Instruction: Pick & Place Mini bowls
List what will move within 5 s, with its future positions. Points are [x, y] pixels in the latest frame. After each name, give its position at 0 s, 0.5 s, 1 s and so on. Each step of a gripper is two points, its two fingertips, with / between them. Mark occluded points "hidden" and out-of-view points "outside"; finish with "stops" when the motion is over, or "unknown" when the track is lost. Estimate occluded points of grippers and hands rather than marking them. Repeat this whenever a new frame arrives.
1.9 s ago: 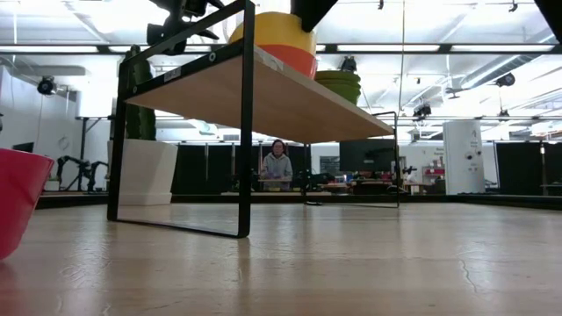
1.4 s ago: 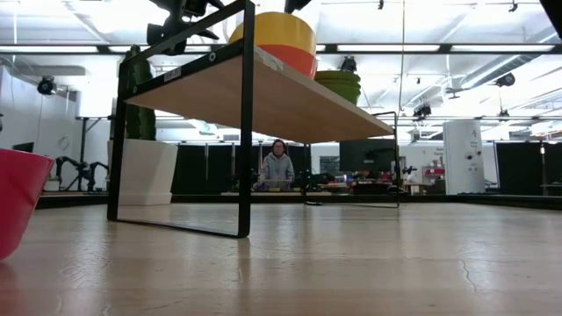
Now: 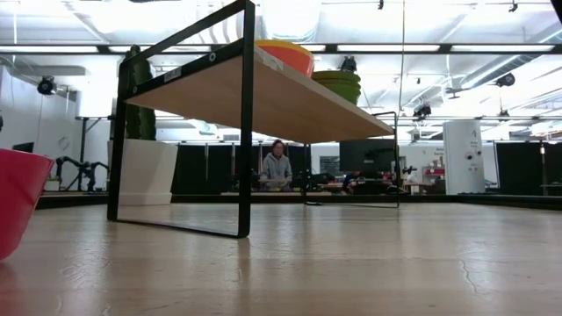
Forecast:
pinkish-red bowl: [11, 202] [11, 202] [11, 202] [11, 202] [11, 202] [11, 202] hidden hidden [269, 4] [269, 16] [269, 27]
robot's left gripper: outside outside outside outside outside outside outside outside outside [232, 40]/[232, 40] [238, 54]/[238, 54]

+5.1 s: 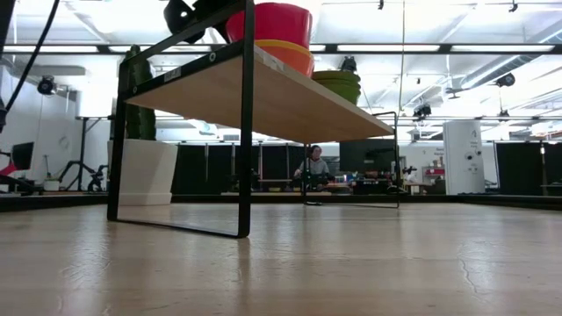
pinkish-red bowl: [269, 29] [268, 37] [266, 45] [265, 53] [267, 53] [268, 54] stops
robot's left gripper: [238, 54]/[238, 54] [238, 53]/[241, 50] [246, 37]/[255, 28] [246, 50]/[255, 42] [245, 54]/[255, 46] [236, 39]/[246, 30] [249, 35]/[258, 25] outside outside outside outside

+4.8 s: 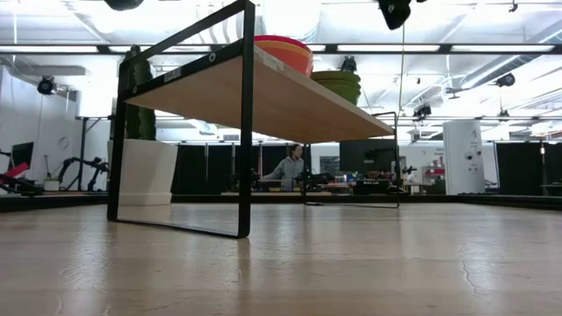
robot's left gripper: outside outside [137, 2]/[137, 2] [117, 10]/[117, 10] [109, 30]/[109, 30] [110, 49]/[110, 49] stops
robot's right gripper: outside [387, 8]/[387, 8] [434, 11]/[434, 11] [458, 45]/[458, 45] [445, 70]/[445, 71] [435, 87]/[435, 87] stops

